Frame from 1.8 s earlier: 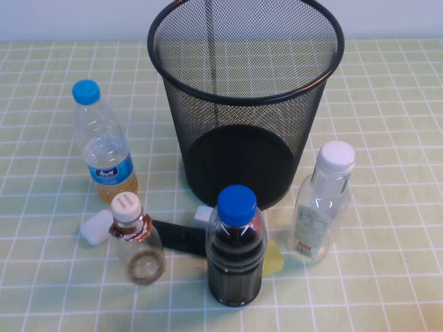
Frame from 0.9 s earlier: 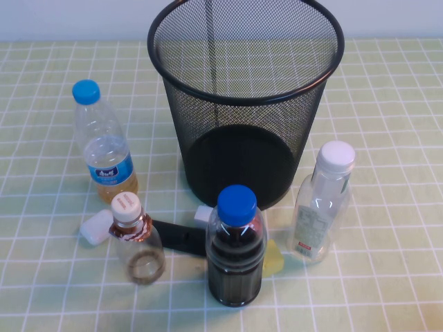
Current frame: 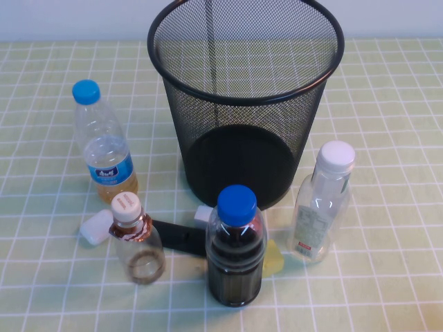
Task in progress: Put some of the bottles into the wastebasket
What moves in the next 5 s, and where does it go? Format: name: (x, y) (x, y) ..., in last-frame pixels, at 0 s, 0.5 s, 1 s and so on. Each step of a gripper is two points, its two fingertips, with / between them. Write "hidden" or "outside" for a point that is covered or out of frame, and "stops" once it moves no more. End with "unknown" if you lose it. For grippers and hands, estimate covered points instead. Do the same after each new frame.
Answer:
small clear bottle with brown neck label: (137, 240) (137, 240) (137, 240) (137, 240) (137, 240) (137, 240) (140, 185) (176, 74) (201, 27) (206, 97) (228, 149)
left gripper: outside outside outside (53, 166)/(58, 149) (109, 192)/(117, 176) (135, 219)/(144, 202) (127, 164)/(137, 149) outside outside (184, 50)/(193, 34) outside

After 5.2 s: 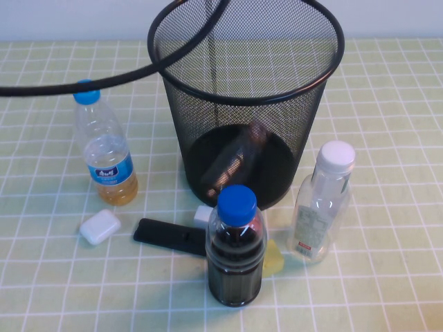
square clear bottle with white cap: (321, 205) (321, 205) (321, 205) (321, 205) (321, 205) (321, 205) (321, 205) (321, 205) (322, 204) (325, 202) (332, 182)
right gripper: outside outside outside outside outside outside (327, 159)/(318, 141) (323, 164)/(316, 144) (312, 168)/(306, 147) (307, 171)/(301, 152) (313, 153)/(306, 134)

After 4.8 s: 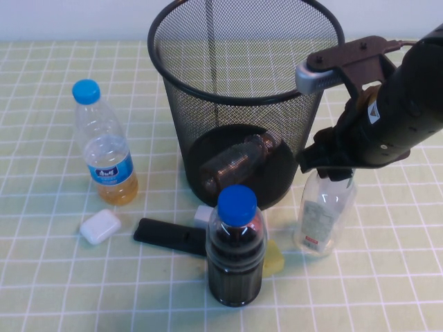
small clear bottle with brown neck label: (239, 161) (239, 161) (238, 161) (239, 161) (240, 162) (238, 161) (239, 161) (243, 145) (247, 114) (236, 116) (230, 116)
square clear bottle with white cap: (327, 200) (339, 155) (358, 94) (381, 14) (296, 32) (264, 64) (264, 42) (260, 61) (246, 142) stops
right gripper: (304, 172)/(298, 154) (327, 124)/(320, 104) (343, 91)/(334, 71) outside (299, 1)/(291, 0) (249, 30)/(243, 14) outside outside outside outside outside

